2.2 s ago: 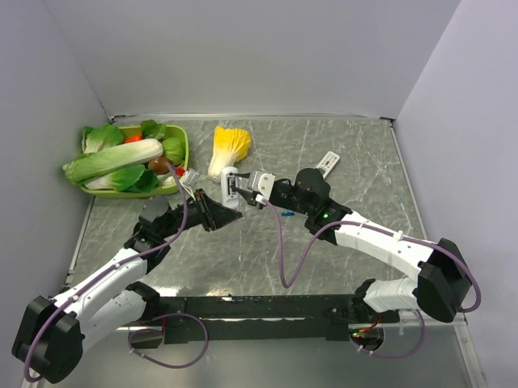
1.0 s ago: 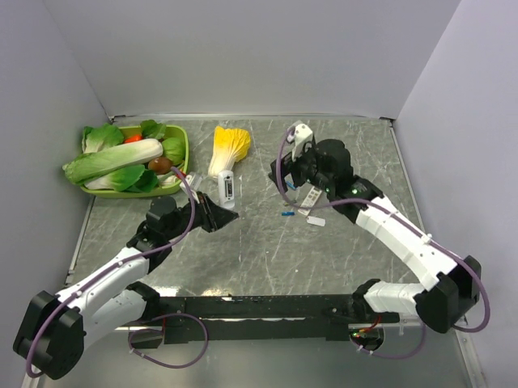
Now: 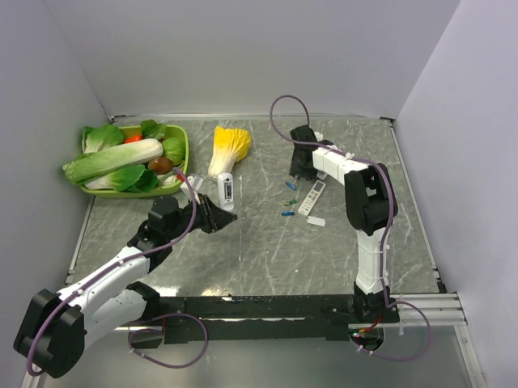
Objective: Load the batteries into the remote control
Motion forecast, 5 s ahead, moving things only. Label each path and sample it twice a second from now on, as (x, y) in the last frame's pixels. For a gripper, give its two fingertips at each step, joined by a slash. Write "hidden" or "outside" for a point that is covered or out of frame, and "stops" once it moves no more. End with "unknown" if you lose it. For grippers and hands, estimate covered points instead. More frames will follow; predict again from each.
white remote control: (226, 192) (226, 192) (225, 192) (221, 190) (217, 188) (215, 188) (215, 188) (215, 188) (215, 188) (213, 188) (210, 188)
robot's left gripper: (233, 215)/(236, 216) (233, 215)/(235, 216) (232, 215)/(235, 216) (230, 212)/(233, 212) (226, 209)/(229, 209) (226, 209)/(229, 210) (226, 209)/(228, 209) (226, 209)/(228, 209) (225, 209)/(228, 209) (224, 208)/(227, 209) (220, 209)/(223, 210)
robot's right gripper: (296, 176)/(307, 178) (297, 172)/(301, 173) (300, 180)/(300, 180) (274, 221)/(274, 221) (276, 235)/(276, 235) (273, 237)/(278, 236) (273, 240)/(278, 239) (271, 243)/(276, 241) (266, 246)/(273, 244) (262, 244)/(270, 241) (264, 239)/(270, 233)

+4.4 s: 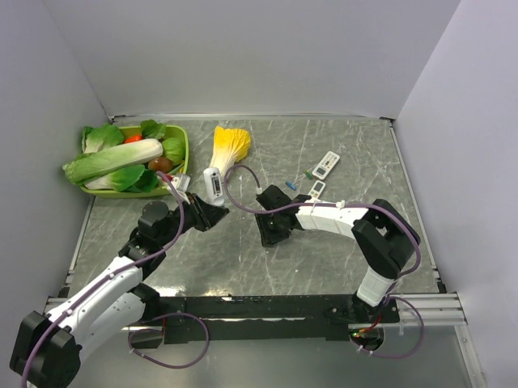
white remote control: (214, 188) (210, 188) (208, 189) (208, 189) (208, 189) (208, 189) (208, 189) (211, 190) (220, 189) (230, 189) (237, 189)
robot's left gripper: (224, 208)/(227, 209) (220, 209)/(223, 210) (220, 209)/(223, 210) (219, 210)/(222, 211) (219, 210)/(222, 211) (219, 210)/(222, 211) (219, 210)/(222, 210) (223, 211)/(226, 212) (229, 207)/(231, 207) (245, 209)/(247, 209) (253, 211)/(254, 211)
robot's right gripper: (263, 244)/(271, 242) (261, 242)/(269, 236) (276, 231)/(279, 223) (273, 230)/(275, 222) (275, 232)/(276, 225) (277, 230)/(278, 227) (279, 231)/(280, 229) (272, 216)/(272, 215) (237, 184)/(238, 183) (236, 193)/(237, 193) (242, 198)/(243, 197)

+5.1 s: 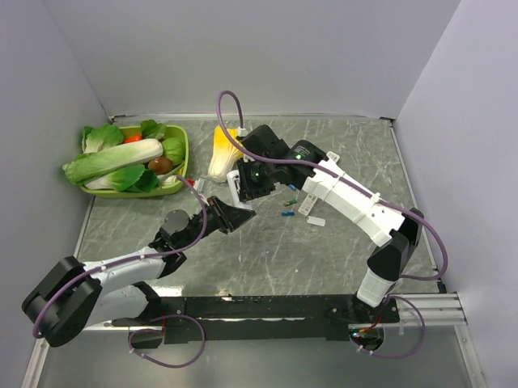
robot's right gripper: (242, 198)/(244, 198) (242, 196)/(243, 196) (240, 189)/(241, 189) (237, 190)/(241, 189) (231, 191)/(242, 189) (229, 191)/(247, 187) (247, 187)/(259, 172) (243, 196)/(243, 176) (242, 198)/(240, 185) (239, 195)/(237, 183) (238, 195)/(236, 186)

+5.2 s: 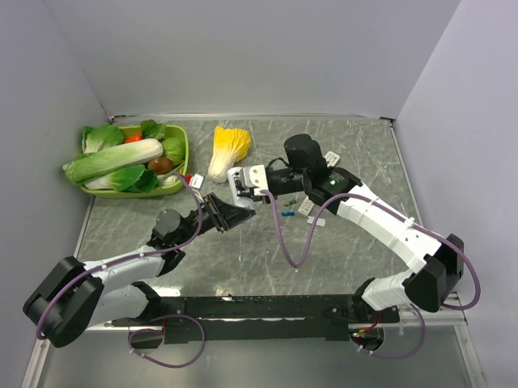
white remote control: (241, 188) (240, 189) (239, 191) (227, 187) (219, 193) (218, 196) stops
white battery cover: (316, 221) (316, 221) (316, 221) (316, 221) (316, 221) (316, 221) (316, 221) (316, 223) (313, 225) (296, 234) (286, 242)
robot's left gripper: (254, 211)/(255, 211) (254, 211)/(255, 211) (253, 214)/(254, 214) (238, 207)/(240, 207) (231, 215)/(233, 216) (230, 218)/(232, 219) stops
robot's right gripper: (237, 193)/(236, 187) (236, 192)/(236, 192) (236, 196)/(236, 189) (265, 188)/(278, 163) (310, 215)/(329, 205) (312, 220)/(325, 211) (311, 223)/(320, 214) (308, 228)/(316, 218) (309, 225)/(312, 221) (291, 236)/(294, 232) (276, 234)/(281, 230)

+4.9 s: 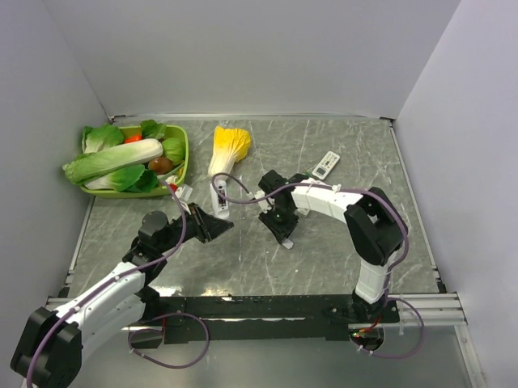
white remote control: (219, 200) (218, 194) (216, 188) (216, 187) stops
white battery cover: (286, 242) hidden hidden hidden hidden hidden hidden hidden hidden hidden (219, 181)
robot's left gripper: (230, 222)/(232, 223) (230, 215)/(232, 216) (231, 207)/(233, 207) (233, 206)/(234, 206) stops
robot's right gripper: (281, 241)/(285, 237) (256, 190)/(263, 188) (229, 174)/(237, 172) (217, 174)/(225, 172) (214, 182)/(221, 178) (215, 182)/(223, 179) (214, 183)/(222, 180) (214, 183)/(222, 180) (211, 187)/(225, 181) (204, 192)/(231, 178) (220, 168)/(241, 155)

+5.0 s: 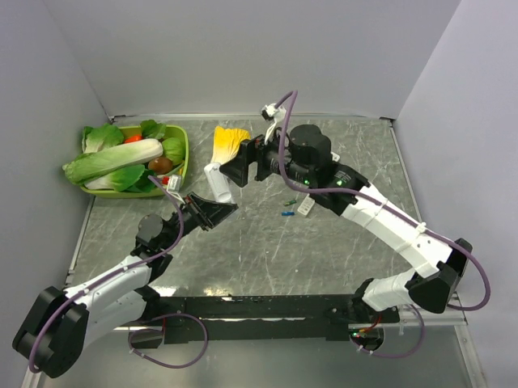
white remote control: (219, 183) (221, 185) (226, 189) (230, 188) (232, 187) (233, 187) (236, 187) (265, 193) (351, 206) (367, 219) (369, 220)
white battery cover: (219, 181) (221, 183) (226, 187) (230, 185) hidden hidden hidden (253, 188) hidden hidden hidden
robot's left gripper: (236, 204)/(237, 205) (238, 207)/(238, 208) (241, 212)/(241, 213) (243, 212)/(243, 214) (239, 208)/(241, 209) (243, 210)/(245, 210) (244, 209)/(246, 209) (231, 204)/(246, 204) (193, 195)/(215, 192) (186, 194)/(209, 192) (186, 194)/(209, 192)
robot's right gripper: (220, 168)/(241, 155) (217, 182)/(231, 173) (216, 179)/(219, 177) (217, 181)/(222, 177) (248, 169)/(261, 160) (224, 187)/(246, 181) (227, 184)/(238, 182) (261, 179)/(274, 178) (351, 196)/(364, 200) (365, 213)/(377, 218) (360, 211)/(381, 219)

